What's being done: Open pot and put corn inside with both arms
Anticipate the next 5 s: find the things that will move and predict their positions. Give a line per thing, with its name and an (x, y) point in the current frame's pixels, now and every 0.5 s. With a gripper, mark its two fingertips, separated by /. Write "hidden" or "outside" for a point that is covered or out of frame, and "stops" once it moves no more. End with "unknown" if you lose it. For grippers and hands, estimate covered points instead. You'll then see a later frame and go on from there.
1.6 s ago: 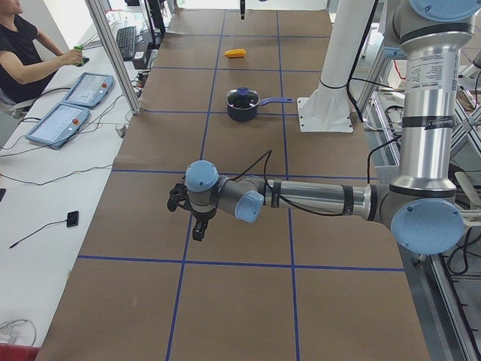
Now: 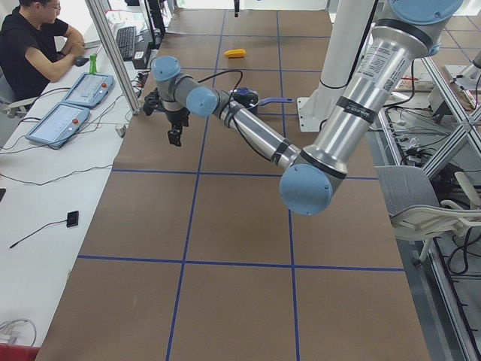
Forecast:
robot's left gripper: (179, 145)/(187, 128) (196, 108)/(202, 93) (216, 93)/(219, 81) (227, 89)/(230, 77) (235, 91)/(238, 80) (237, 96)/(240, 85) (239, 100)/(242, 89) (241, 99)/(244, 89) (242, 97)/(244, 89) (242, 95)/(244, 86) (240, 91)/(243, 82)
robot's right gripper: (236, 16)/(236, 9) (235, 15)/(234, 9) (235, 16)/(234, 10) (235, 19)/(234, 12) (235, 20)/(234, 14) (235, 21)/(234, 14) (236, 21)/(234, 14) (236, 21)/(234, 15) (236, 22)/(234, 15) (236, 23)/(234, 16) (238, 32)/(235, 25)

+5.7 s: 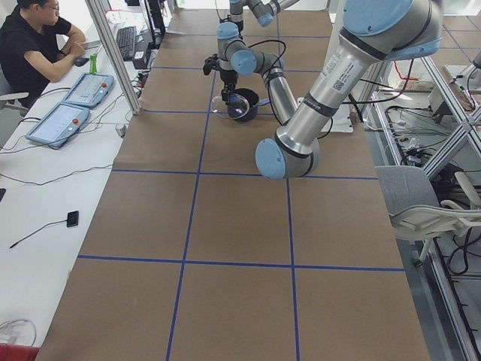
glass lid with blue knob: (229, 106) (222, 115) (218, 120) (218, 124) (216, 135) (215, 150) (218, 160) (219, 162) (218, 163) (218, 164) (220, 171)
yellow corn cob: hidden (235, 53) (234, 54) (233, 54) (232, 57) (232, 63) (242, 77) (245, 84) (245, 88) (244, 93) (244, 98)
robot's left gripper: (228, 105)/(232, 96) (218, 115)/(223, 106) (216, 117)/(222, 108) (215, 120)/(222, 111) (213, 133)/(220, 124) (212, 148)/(220, 139) (214, 159)/(223, 150) (214, 162)/(222, 153) (214, 163)/(222, 154) (214, 163)/(223, 154) (215, 167)/(223, 158)
robot's right gripper: (240, 49)/(236, 42) (240, 55)/(236, 47) (240, 56)/(237, 49) (237, 56)/(235, 53) (232, 59)/(230, 56) (235, 65)/(234, 63) (247, 82)/(245, 79) (254, 90)/(252, 87) (250, 93)/(248, 89) (249, 97)/(247, 94) (247, 95)/(243, 88)

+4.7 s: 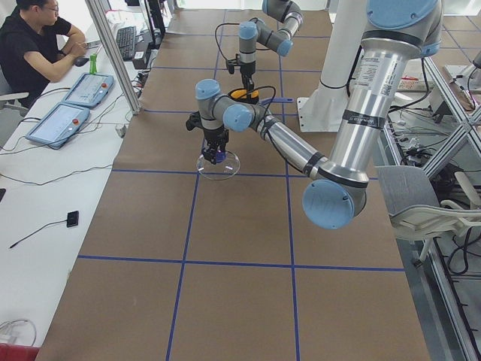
glass lid with blue knob: (218, 165) (222, 174) (225, 183) (223, 184) (221, 186) stops
yellow corn cob: (244, 94) (244, 101) (243, 108) stops
robot's left gripper: (214, 163)/(223, 154) (216, 173)/(225, 164) (221, 183)/(229, 172) (218, 183)/(225, 173) (217, 186)/(224, 175) (213, 188)/(225, 173) (198, 190)/(209, 174) (192, 210)/(201, 189) (201, 225)/(210, 203) (204, 227)/(213, 205) (204, 228)/(213, 206)
robot's right gripper: (249, 98)/(247, 94) (243, 91)/(239, 84) (238, 85)/(234, 78) (238, 85)/(233, 78) (238, 86)/(233, 78) (237, 85)/(232, 77) (231, 79)/(227, 71) (222, 70)/(219, 62) (213, 57)/(212, 49) (204, 20)/(204, 11) (222, 4)/outside

